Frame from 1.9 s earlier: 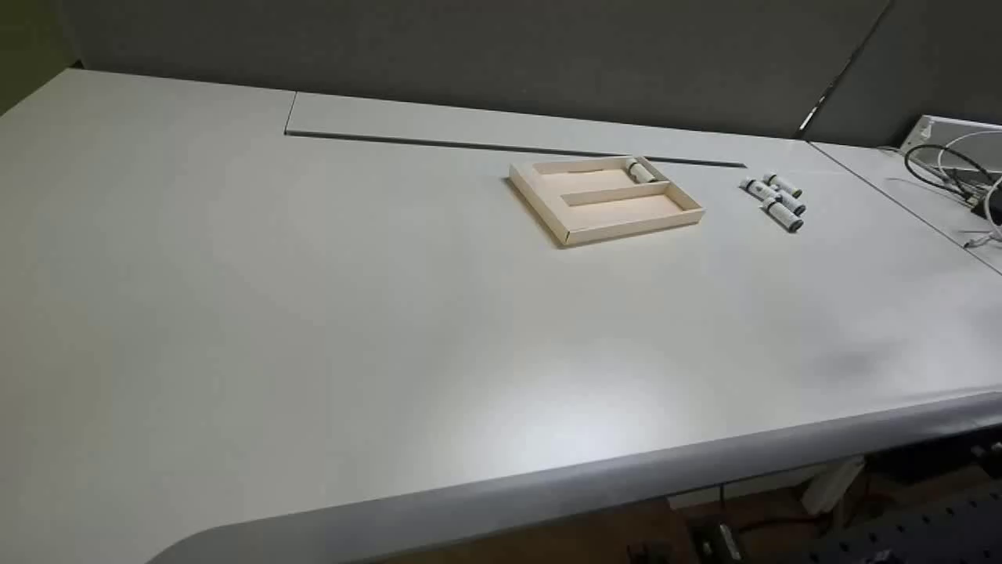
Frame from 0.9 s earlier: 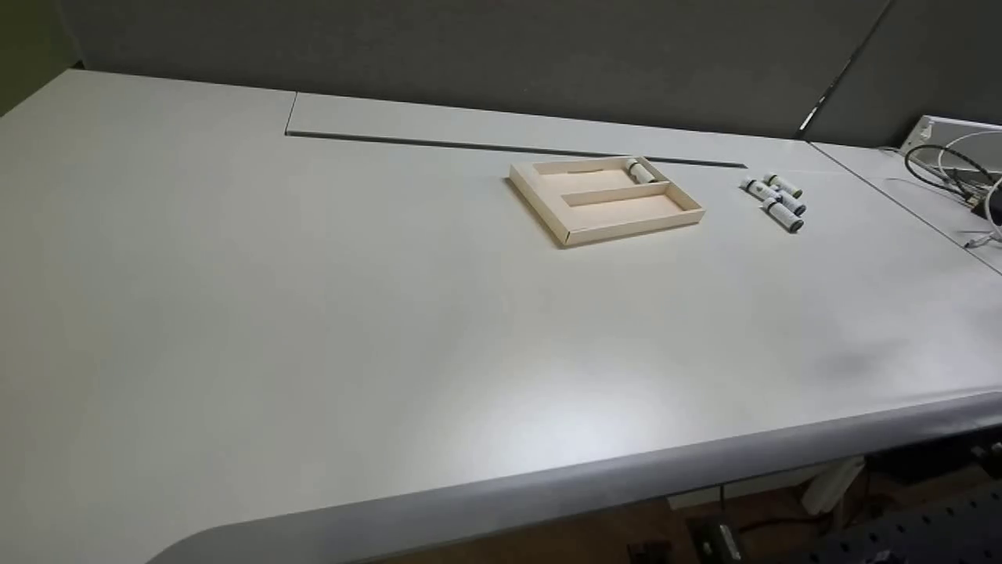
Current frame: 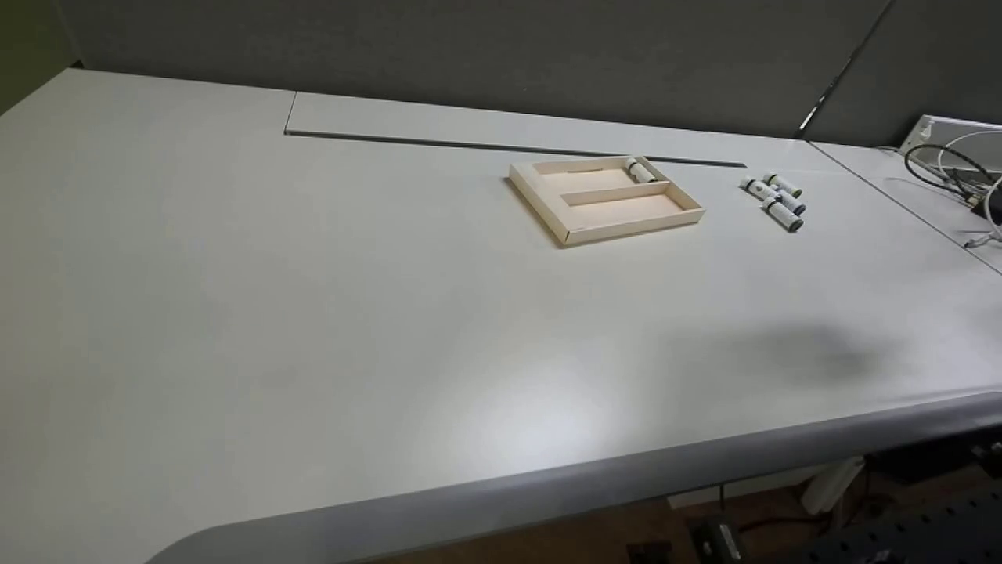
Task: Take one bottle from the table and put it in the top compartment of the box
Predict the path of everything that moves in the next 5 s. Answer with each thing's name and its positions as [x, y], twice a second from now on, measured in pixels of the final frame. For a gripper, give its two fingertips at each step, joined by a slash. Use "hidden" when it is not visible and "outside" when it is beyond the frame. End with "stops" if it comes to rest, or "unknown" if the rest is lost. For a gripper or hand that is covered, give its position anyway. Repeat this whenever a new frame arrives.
small white bottle with dark cap: [783, 216] [783, 216] [783, 216] [783, 216] [783, 216] [783, 216] [783, 216] [783, 216] [782, 216] [777, 210] [744, 195]
gripper: outside outside outside [918, 79]/[880, 75] [850, 171]/[817, 169] [848, 170]/[815, 168] [825, 187]/[793, 185] [801, 208]/[771, 209] [788, 216]/[771, 217] [786, 217]/[776, 217] [753, 199]/[744, 199]

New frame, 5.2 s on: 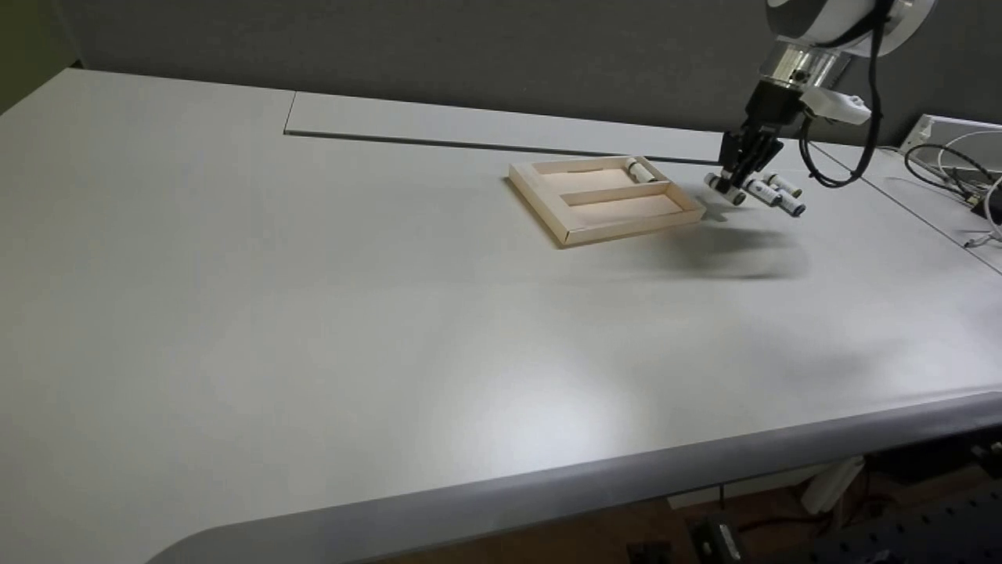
small white bottle with dark cap: [725, 188] [690, 157] [667, 164] [645, 173] [640, 169] stops
gripper: [730, 191]/[722, 191] [694, 159]/[685, 159] [669, 158]/[660, 158] [649, 175]/[641, 174] [645, 171]/[636, 171] [643, 169]/[635, 167] [635, 165]/[627, 164] [636, 174]/[628, 172] [644, 163]/[626, 160] [634, 157]/[622, 155] [620, 163]/[620, 163]

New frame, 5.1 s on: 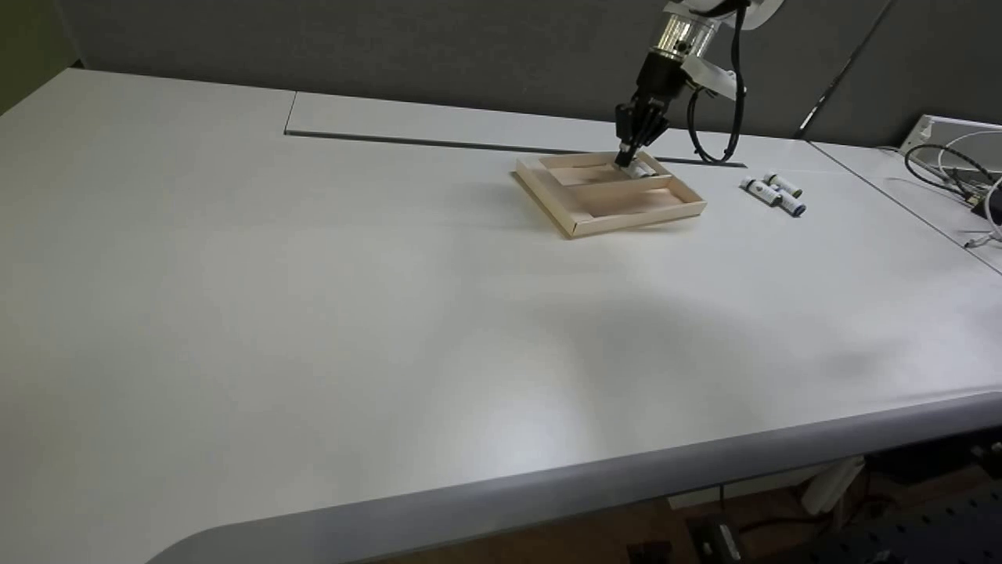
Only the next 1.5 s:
gripper: [621, 165]/[621, 165] [636, 180]/[636, 180] [644, 169]/[643, 169] [668, 112]/[663, 112]

